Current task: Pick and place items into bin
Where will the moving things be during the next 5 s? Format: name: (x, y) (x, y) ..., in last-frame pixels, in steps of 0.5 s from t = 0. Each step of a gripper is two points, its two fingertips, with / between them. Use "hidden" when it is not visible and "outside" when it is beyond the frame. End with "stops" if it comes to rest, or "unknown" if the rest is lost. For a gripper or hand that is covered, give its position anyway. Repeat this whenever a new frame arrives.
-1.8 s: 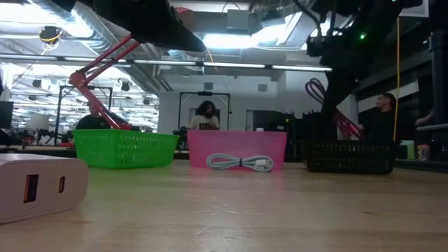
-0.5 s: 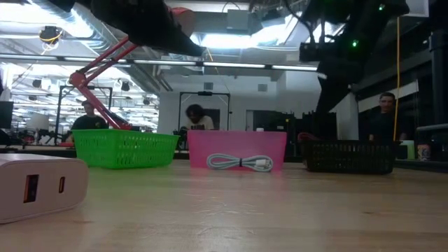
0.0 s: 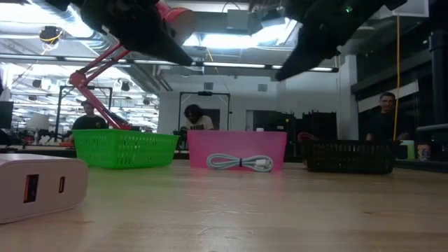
white coiled cable: (239, 162) (239, 162) (239, 162) (239, 162) (239, 162) (239, 163) (239, 163) (251, 139) (251, 80) (276, 42) (311, 32)
robot's left gripper: (191, 63)/(191, 63) (173, 51)/(173, 51) (160, 56)/(160, 56) (158, 57)/(158, 57) (158, 57)/(158, 57) (158, 57)/(158, 57) (158, 58)/(158, 57) (157, 59)/(157, 59) (155, 58)/(154, 58) (150, 51)/(149, 51) (150, 49)/(150, 49)
robot's right gripper: (277, 81)/(277, 83) (253, 107)/(253, 106) (241, 143)/(242, 140) (247, 153)/(248, 148) (257, 165)/(258, 160) (259, 170)/(260, 167) (263, 172)/(263, 171) (276, 147)/(276, 147) (266, 82)/(266, 82) (290, 60)/(290, 61) (328, 48)/(327, 48)

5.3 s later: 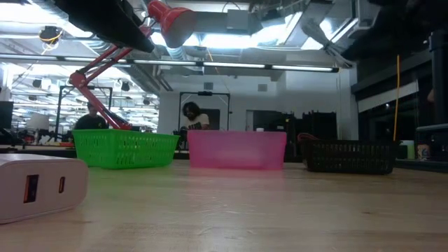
white coiled cable: (327, 44) (344, 66) (354, 98) (353, 125) (352, 153) (352, 158) stops
robot's left gripper: (151, 48)/(151, 48) (156, 44)/(156, 44) (158, 44)/(158, 44) (157, 44)/(157, 44) (157, 43)/(157, 43) (159, 35)/(155, 30) (151, 28)/(129, 10) (134, 26)/(96, 0) (95, 3)/outside (74, 9)/outside (74, 105)/outside
robot's right gripper: (342, 60)/(342, 60) (362, 77)/(362, 77) (372, 105)/(372, 105) (370, 128)/(370, 128) (367, 134)/(367, 132) (340, 106)/(342, 105) (297, 62)/(299, 67) (295, 61)/(297, 66) (305, 55)/(305, 60) (308, 50)/(307, 57) (308, 50)/(307, 57)

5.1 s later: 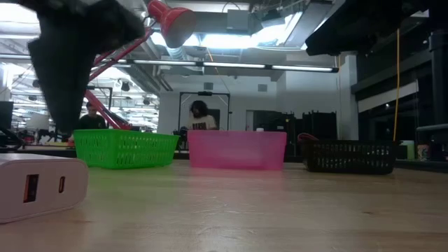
pale pink USB charger: (35, 187) (35, 187) (36, 186) (51, 110) (68, 43) (105, 36) (122, 37) (124, 60) (126, 82) (126, 107) (116, 133)
robot's left gripper: (66, 129)/outside (74, 166)/outside (66, 182)/outside (49, 146)/outside (99, 54)/(47, 38) (124, 43)/(90, 28) (138, 42)/(110, 27) (150, 55)/(137, 43) (148, 87)/(145, 81) (128, 110)/(126, 105) (121, 137)/(119, 138)
robot's right gripper: (308, 50)/(307, 56) (308, 50)/(307, 56) (308, 50)/(307, 56) (308, 51)/(308, 57) (309, 51)/(308, 58) (309, 51)/(308, 58) (309, 52)/(308, 58) (311, 55)/(310, 61) (310, 56)/(309, 62) (307, 61)/(307, 66) (297, 67)/(299, 71)

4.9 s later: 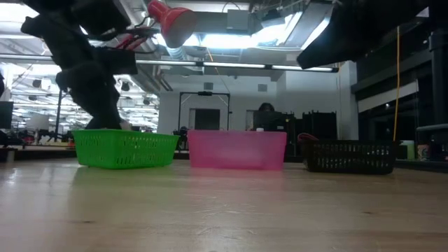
robot's left gripper: (123, 133)/(120, 132) (127, 137)/(124, 139) (141, 108)/(138, 107) (131, 75)/(131, 75) (118, 58)/(118, 58) (121, 63)/(121, 63) stops
robot's right gripper: (299, 66)/(300, 70) (296, 68)/(298, 72) (296, 69)/(297, 70) (300, 70)/(300, 70) (301, 64)/(301, 64) (317, 57)/(317, 57) (350, 52)/(350, 52) (367, 65)/(367, 65) (367, 66)/(367, 67) (386, 54)/(386, 54) (394, 50)/(394, 50)

